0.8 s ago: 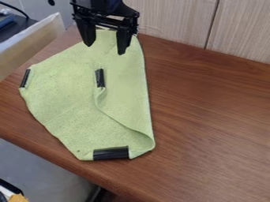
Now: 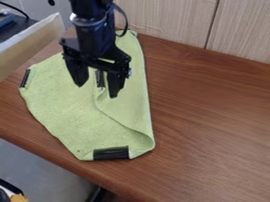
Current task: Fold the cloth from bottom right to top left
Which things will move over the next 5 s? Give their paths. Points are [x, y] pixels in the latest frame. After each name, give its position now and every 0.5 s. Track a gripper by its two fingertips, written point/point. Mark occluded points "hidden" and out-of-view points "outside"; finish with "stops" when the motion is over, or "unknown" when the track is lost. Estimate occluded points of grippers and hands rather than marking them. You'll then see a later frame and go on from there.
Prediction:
light green cloth with black taped corners: [95, 96] [95, 96] [95, 96] [96, 95] [94, 93] [93, 82] [94, 72] [91, 69] stops
black robot gripper: [81, 86]/[113, 97] [90, 122]/[117, 141] [93, 143]/[113, 171] [105, 158]/[113, 164] [104, 154]/[110, 156] [106, 112]/[112, 112] [113, 69]/[119, 69] [107, 67]/[114, 67] [103, 58]/[118, 62] [99, 49]/[122, 57] [91, 35]/[117, 44]

